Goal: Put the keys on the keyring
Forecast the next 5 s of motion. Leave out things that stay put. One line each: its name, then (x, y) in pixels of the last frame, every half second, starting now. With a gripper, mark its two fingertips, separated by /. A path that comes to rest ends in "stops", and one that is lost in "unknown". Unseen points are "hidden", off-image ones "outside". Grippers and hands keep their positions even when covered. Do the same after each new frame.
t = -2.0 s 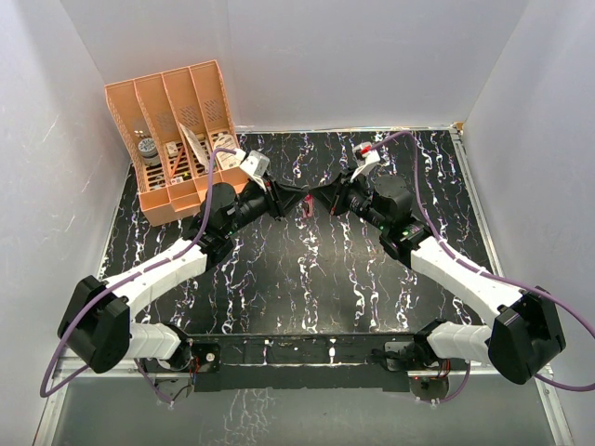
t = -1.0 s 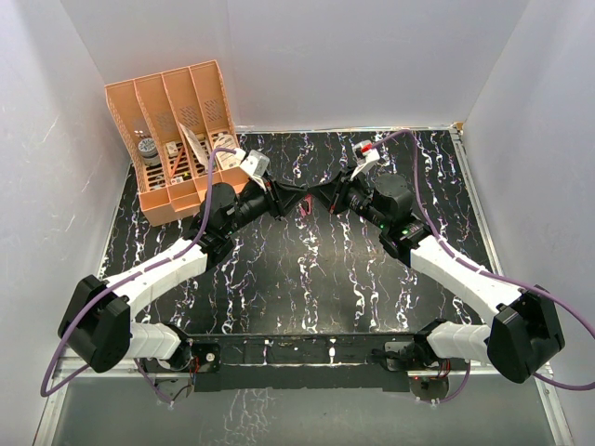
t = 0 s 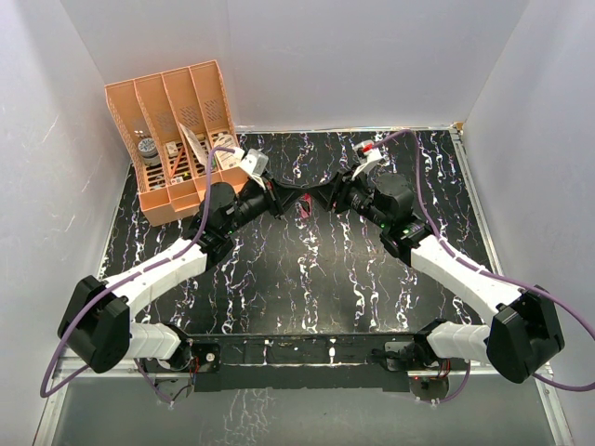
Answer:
keyring with pink strap and keys: (304, 205) (300, 198) (304, 198) (309, 199) (309, 204) (307, 197) (305, 189) (306, 189) (309, 190) (314, 190) (314, 207)
robot's left gripper: (305, 188)/(305, 188) (299, 180)/(300, 180) (306, 184)/(307, 184) (310, 182)/(311, 182) (311, 186)/(312, 186) (310, 184)/(310, 184) (306, 191)/(307, 191) (305, 194)/(306, 194) (308, 197)/(309, 197) (311, 191)/(312, 191) (310, 199)/(311, 199)
robot's right gripper: (306, 189)/(315, 186) (308, 194)/(322, 186) (307, 205)/(320, 195) (302, 211)/(315, 200) (306, 199)/(311, 195) (308, 196)/(311, 194) (313, 192)/(317, 190) (313, 189)/(317, 187) (314, 191)/(319, 188) (314, 193)/(318, 191) (320, 197)/(331, 192)

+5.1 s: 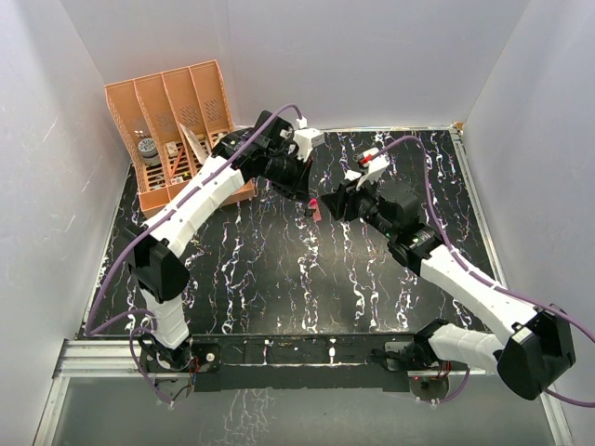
keyring with pink strap and keys: (314, 209) (308, 216) (306, 220) (307, 221) (310, 219) (311, 214) (311, 211) (310, 214) (309, 215) stops
robot's left gripper: (309, 201)/(309, 201) (304, 208)/(305, 208) (305, 209)/(306, 210) (305, 211)/(306, 211) (306, 210)/(307, 210) (300, 201)/(307, 206) (294, 177)/(307, 187) (284, 175)/(295, 185) (290, 180)/(295, 190) (296, 189)/(299, 197) (299, 193)/(300, 198)
robot's right gripper: (322, 196)/(333, 191) (316, 202)/(325, 197) (310, 207)/(317, 202) (307, 207)/(313, 203) (308, 205)/(310, 204) (311, 197)/(312, 197) (311, 194)/(312, 193) (311, 198)/(313, 197) (309, 201)/(310, 200) stops

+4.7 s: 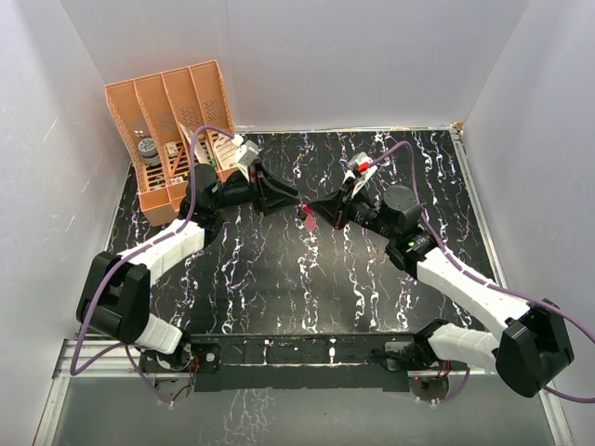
keyring with pink strap and keys: (307, 216) (305, 217) (304, 217) (304, 216) (303, 211) (304, 202) (308, 201) (312, 195) (315, 188) (308, 191) (297, 184)
robot's left gripper: (298, 192)/(300, 199) (302, 195)/(303, 199) (304, 198)/(305, 199) (305, 198)/(305, 199) (305, 194)/(305, 194) (302, 183)/(303, 184) (309, 183)/(310, 184) (310, 181)/(310, 182) (307, 187)/(307, 187) (307, 190)/(308, 190) (304, 179)/(305, 179)
robot's right gripper: (307, 203)/(309, 202) (306, 204)/(307, 203) (305, 203)/(306, 202) (306, 200)/(307, 199) (308, 196)/(315, 190) (308, 199)/(319, 191) (301, 205)/(313, 196) (303, 197)/(316, 190) (308, 193)/(323, 186) (309, 191)/(325, 185) (311, 198)/(326, 190)

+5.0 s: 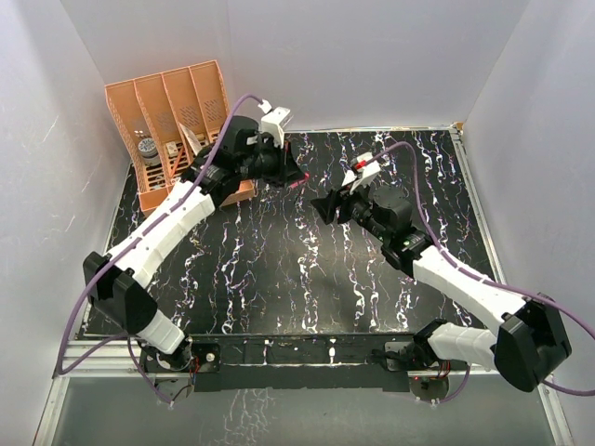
keyring with pink strap and keys: (297, 182) (292, 222) (285, 225) (277, 212) (317, 222) (298, 222) (291, 218) (316, 238) (324, 245) (318, 239) (312, 234)
robot's left gripper: (304, 175)/(305, 176) (300, 207)/(301, 207) (280, 207)/(280, 208) (300, 202)/(300, 203) (306, 206)/(307, 206) (296, 207)/(296, 207) (291, 202)/(291, 202) (318, 214)/(319, 214) (325, 229)/(326, 229) (319, 225)/(320, 225) (307, 214)/(315, 217)
robot's right gripper: (312, 199)/(328, 191) (326, 195)/(346, 191) (338, 189)/(359, 186) (352, 186)/(378, 186) (353, 186)/(382, 187) (352, 184)/(387, 187) (363, 183)/(398, 191) (383, 174)/(417, 188) (391, 172)/(425, 188) (389, 173)/(422, 187) (387, 174)/(420, 188)

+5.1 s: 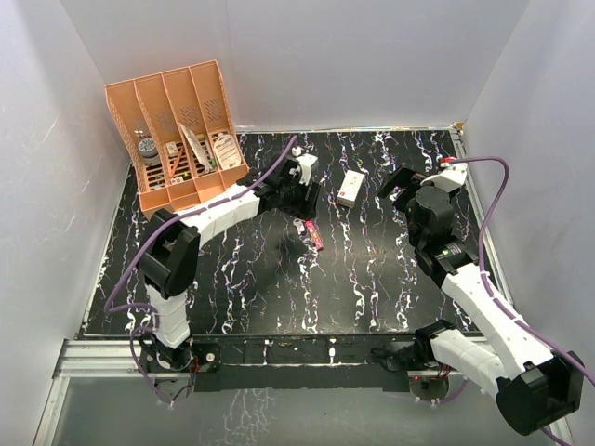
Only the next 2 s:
robot's left gripper: (297, 208)/(314, 215) (249, 164)/(285, 168) (206, 164)/(244, 157) (207, 165)/(245, 158) (194, 190)/(231, 179)
robot's right gripper: (386, 174)/(419, 188) (383, 175)/(416, 187) (384, 177)/(416, 191) (385, 181)/(415, 197) (398, 181)/(424, 203)

